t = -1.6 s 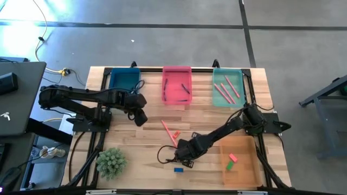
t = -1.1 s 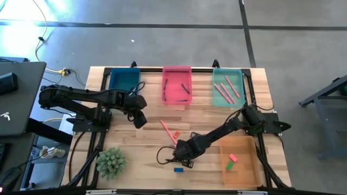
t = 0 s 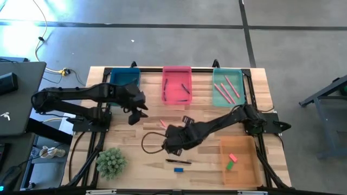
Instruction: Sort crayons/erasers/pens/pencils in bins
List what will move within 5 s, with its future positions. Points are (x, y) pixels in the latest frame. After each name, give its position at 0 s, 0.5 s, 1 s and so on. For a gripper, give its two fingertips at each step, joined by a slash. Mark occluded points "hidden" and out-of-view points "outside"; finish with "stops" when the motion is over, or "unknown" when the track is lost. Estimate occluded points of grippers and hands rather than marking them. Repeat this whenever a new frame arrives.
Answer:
silver pen: hidden (165, 105) (155, 96) (153, 93) (152, 90) (151, 85) (147, 83) (139, 86) (130, 88) (127, 90) (125, 90)
robot's left gripper: (148, 110)/(148, 117) (153, 105)/(151, 112) (156, 99)/(154, 106) (157, 91)/(155, 96) (156, 91)/(156, 92) (156, 89)/(156, 89) (145, 81)/(146, 81) (129, 83)/(129, 83) (125, 90)/(125, 90) stops
robot's right gripper: (177, 134)/(177, 133) (175, 113)/(175, 113) (164, 103)/(164, 102) (161, 100)/(162, 99) (161, 99)/(162, 98) (161, 97)/(164, 93) (167, 87)/(172, 81) (167, 88)/(170, 82) (163, 99)/(166, 94) (164, 113)/(166, 107) (169, 122)/(169, 116)

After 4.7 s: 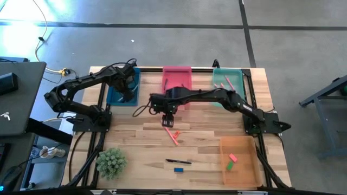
robot's left gripper: (123, 91)/(125, 93) (124, 85)/(127, 89) (125, 83)/(128, 87) (124, 83)/(127, 86) (124, 83)/(127, 86) (124, 83)/(127, 86) (124, 83)/(127, 86) (124, 83)/(127, 86) (124, 82)/(127, 86) (127, 79)/(130, 82) (128, 79)/(132, 82)
robot's right gripper: (167, 119)/(167, 112) (171, 125)/(170, 119) (174, 135)/(172, 129) (178, 136)/(175, 130) (178, 138)/(175, 132) (178, 138)/(176, 135) (179, 138)/(178, 136) (181, 137)/(180, 136) (184, 136)/(184, 135) (197, 134)/(197, 132) (212, 132)/(212, 130)

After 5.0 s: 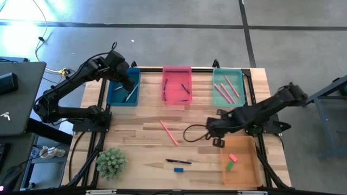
orange-red eraser: hidden (224, 140) (231, 150) (230, 152) hidden hidden hidden (226, 155) stops
robot's left gripper: (128, 79)/(132, 82) (139, 84)/(142, 87) (154, 92)/(155, 96) (164, 110)/(165, 115) (167, 124)/(168, 129) (169, 125)/(169, 133) (168, 129)/(168, 138) (166, 132)/(165, 141) (164, 151)/(164, 160) (167, 152)/(166, 161) (171, 156)/(170, 165)
robot's right gripper: (212, 132)/(212, 130) (227, 140)/(227, 139) (233, 155)/(233, 153) (231, 159)/(231, 158) (230, 160)/(233, 156) (227, 159)/(230, 155) (226, 151)/(229, 147) (220, 145)/(224, 142) (218, 142)/(222, 139) (217, 140)/(221, 137) (217, 138)/(221, 135)

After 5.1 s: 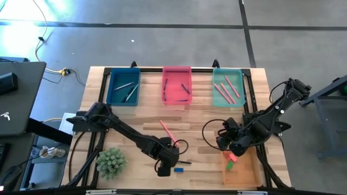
black pen: (178, 161) (179, 161) (179, 161) (180, 160) (182, 155) (185, 146) (189, 136) (187, 124) (177, 103) (157, 80) (141, 80)
robot's left gripper: (171, 156)/(171, 165) (170, 156)/(170, 164) (171, 156)/(171, 159) (170, 159)/(170, 160) (174, 154)/(174, 155) (182, 147)/(182, 148) (182, 138)/(182, 138) (185, 136)/(185, 137) (172, 106)/(172, 107) (152, 86)/(153, 86) (138, 87)/(139, 87)
robot's right gripper: (217, 138)/(221, 135) (216, 138)/(220, 135) (216, 138)/(220, 135) (213, 143)/(216, 139) (210, 152)/(212, 147) (211, 149)/(211, 144) (213, 141)/(212, 136) (202, 136)/(203, 130) (198, 138)/(199, 131) (196, 133)/(197, 127) (193, 126)/(195, 120)

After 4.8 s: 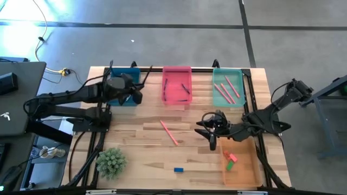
black pen: (146, 77) (132, 84) (129, 83) (127, 85) hidden hidden hidden hidden hidden hidden hidden
robot's left gripper: (143, 85)/(144, 86) (133, 87)/(133, 88) (128, 89)/(128, 90) (126, 94)/(126, 94) (125, 95)/(126, 96) (124, 92)/(128, 94) (134, 83)/(137, 85) (136, 85)/(138, 88) (134, 85)/(136, 89) stops
robot's right gripper: (195, 129)/(196, 124) (192, 121)/(195, 116) (192, 111)/(196, 106) (191, 103)/(194, 99) (191, 99)/(194, 95) (190, 100)/(193, 94) (187, 97)/(190, 91) (182, 90)/(185, 84) (174, 109)/(178, 104) (174, 124)/(178, 120) (171, 130)/(176, 127)

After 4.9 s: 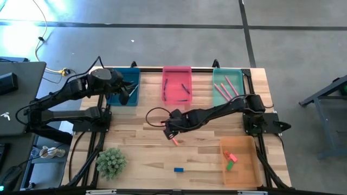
pink pencil: (169, 133) (169, 133) (169, 133) (170, 132) (174, 132) (177, 132) (182, 128) (198, 112) (214, 97) (228, 83) (228, 82)
robot's left gripper: (133, 84)/(135, 88) (133, 84)/(136, 88) (135, 85)/(137, 89) (135, 85)/(137, 89) (134, 86)/(136, 90) (134, 86)/(136, 90) (134, 86)/(136, 90) (134, 86)/(136, 90) (134, 86)/(136, 90) (137, 85)/(139, 88) (144, 81)/(146, 84)
robot's right gripper: (172, 129)/(177, 126) (169, 137)/(174, 134) (169, 140)/(174, 137) (173, 139)/(176, 137) (179, 138)/(179, 138) (182, 137)/(182, 137) (184, 135)/(184, 134) (189, 119)/(189, 119) (208, 100)/(208, 100) (228, 91)/(229, 91) (229, 89)/(229, 89)

